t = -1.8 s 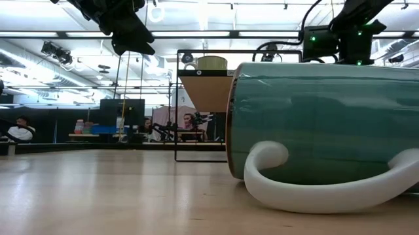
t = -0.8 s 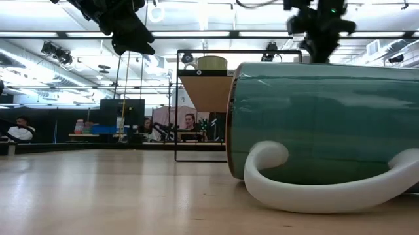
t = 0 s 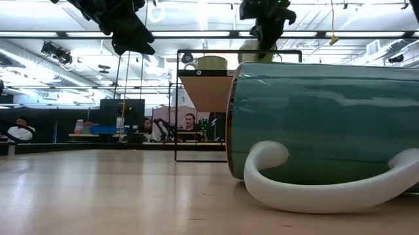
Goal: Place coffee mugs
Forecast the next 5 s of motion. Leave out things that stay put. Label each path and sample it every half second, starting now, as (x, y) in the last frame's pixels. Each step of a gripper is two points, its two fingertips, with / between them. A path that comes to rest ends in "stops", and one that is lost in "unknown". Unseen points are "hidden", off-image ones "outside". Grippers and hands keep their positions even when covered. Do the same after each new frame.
white and green mug: (256, 56) (253, 67) (252, 68) (252, 69) (251, 70) (251, 70) (251, 70) stops
robot's right gripper: (261, 58)/(261, 58) (258, 67)/(258, 67) (255, 66)/(255, 67) (253, 70)/(253, 70) (251, 71)/(251, 72) (251, 71)/(251, 72) (248, 70)/(248, 71) (246, 69)/(246, 71) (247, 70)/(247, 72) (246, 70)/(246, 72) (245, 52)/(245, 54)

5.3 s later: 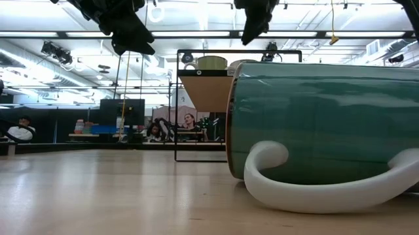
pink ribbed mug: hidden hidden hidden hidden hidden hidden hidden (5, 104) (30, 114) (67, 119) (103, 124)
robot's left gripper: (154, 53)/(153, 42) (142, 47)/(143, 31) (94, 33)/(99, 10) outside/(2, 4) outside outside outside outside (35, 111)/(38, 111) (98, 118)/(100, 118) (119, 121)/(120, 121)
robot's right gripper: (244, 41)/(245, 44) (250, 25)/(249, 30) (251, 8)/(248, 15) outside/(246, 7) outside/(245, 6) outside/(244, 6) outside/(244, 6) outside/(245, 6) (252, 0)/(247, 7) (255, 2)/(250, 9) outside/(263, 0)

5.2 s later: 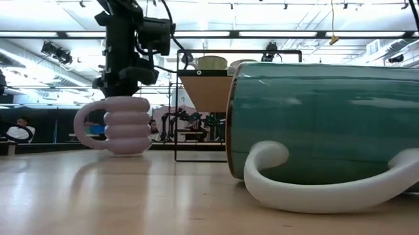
pink ribbed mug: (118, 125) (142, 61) (169, 46) (192, 46) (199, 55) (201, 56) (201, 56) (203, 57) (205, 57) (208, 58) (212, 59)
robot's left gripper: (120, 120)/(121, 120) (139, 64)/(140, 64) (169, 30)/(171, 28) (185, 54)/(186, 53) (192, 64)/(194, 63) (192, 65)/(195, 64) (194, 64)/(197, 63) (197, 68)/(199, 66) (198, 68)/(201, 67) (200, 69)/(205, 66) (204, 64)/(210, 61)
robot's right gripper: outside/(263, 0) (284, 3)/(277, 10) (285, 18)/(280, 23) (286, 38)/(281, 41) (282, 36)/(278, 40) stops

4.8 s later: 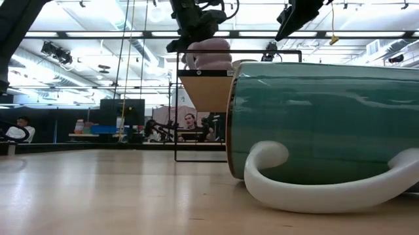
robot's left gripper: (202, 68)/(208, 65) (205, 63)/(210, 59) (205, 63)/(210, 59) (205, 62)/(211, 59) (205, 57)/(211, 54) (202, 43)/(207, 39) (198, 6)/outside (200, 13)/(204, 6) (183, 37)/(189, 31) (186, 50)/(199, 42) (191, 56)/(202, 51)

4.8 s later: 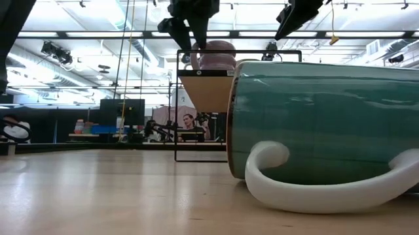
robot's left gripper: (189, 56)/(202, 49) (193, 55)/(200, 52) (194, 55)/(198, 53) (191, 59)/(195, 58) (190, 60)/(195, 58) (187, 61)/(197, 57) (186, 52)/(195, 47) (164, 23)/(169, 18) (127, 68)/(125, 66) (129, 83)/(126, 78) (137, 77)/(135, 71)
robot's right gripper: (281, 35)/(277, 39) (281, 35)/(277, 39) (281, 35)/(277, 39) (281, 35)/(277, 39) (281, 35)/(277, 39) (281, 35)/(277, 39) (281, 35)/(277, 39) (281, 35)/(277, 39) (295, 29)/(292, 37) outside/(361, 6) outside

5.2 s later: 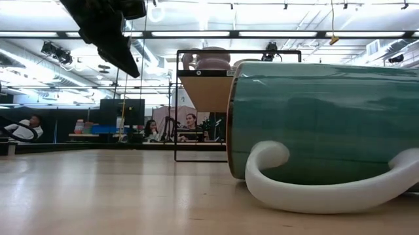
robot's left gripper: (138, 77)/(136, 70) (142, 74)/(140, 67) (143, 73)/(141, 65) (144, 72)/(142, 65) (144, 72)/(142, 65) (144, 72)/(142, 64) (145, 72)/(143, 65) (145, 72)/(143, 65) (145, 71)/(143, 65) (145, 71)/(143, 65) (148, 69)/(145, 62)
robot's right gripper: outside outside outside outside outside outside outside (381, 72)/(381, 72) (346, 77)/(346, 78) (337, 83)/(337, 83) (327, 97)/(327, 97)

